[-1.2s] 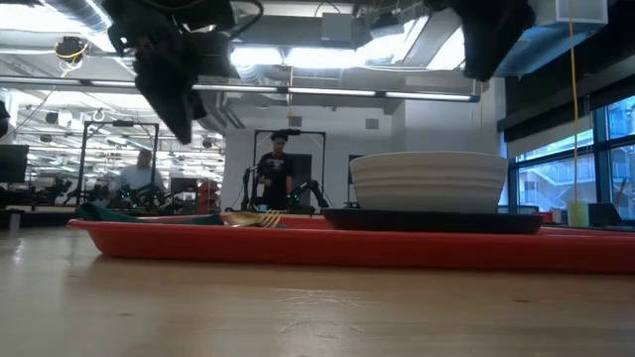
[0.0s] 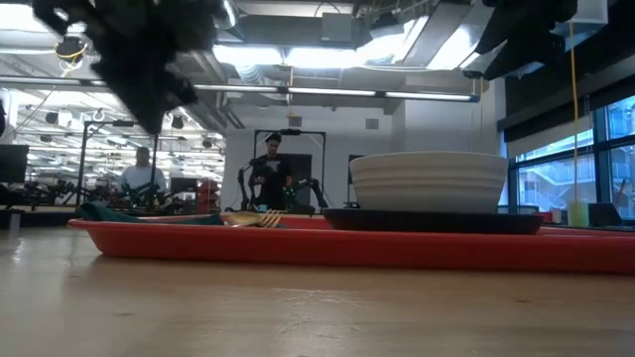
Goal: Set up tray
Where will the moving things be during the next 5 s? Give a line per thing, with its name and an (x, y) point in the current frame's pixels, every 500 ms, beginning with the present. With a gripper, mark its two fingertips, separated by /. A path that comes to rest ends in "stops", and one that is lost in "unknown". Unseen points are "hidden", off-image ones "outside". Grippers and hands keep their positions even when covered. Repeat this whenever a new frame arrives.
robot's left gripper: (160, 127)/(160, 127) (113, 200)/(113, 200) (108, 212)/(108, 212) (118, 226)/(118, 226) (139, 185)/(139, 185) (230, 42)/(229, 41) (197, 12)/(196, 12) (161, 20)/(161, 20) (166, 56)/(166, 56) (173, 90)/(173, 90) (172, 108)/(172, 108)
robot's right gripper: (478, 57)/(487, 81) (478, 58)/(487, 81) (479, 59)/(488, 82) (481, 62)/(490, 84) (482, 62)/(488, 83) (468, 27)/(469, 53) outside/(478, 9) outside/(506, 34) (546, 10)/(514, 46) (540, 56)/(511, 87) (522, 81)/(502, 105)

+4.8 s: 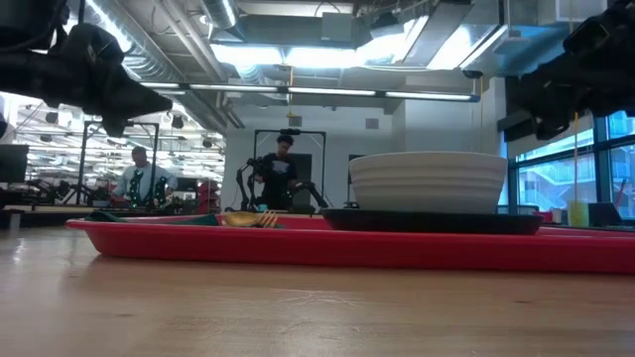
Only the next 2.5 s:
robot's right gripper: (536, 76)/(509, 101) (518, 82)/(499, 106) stops

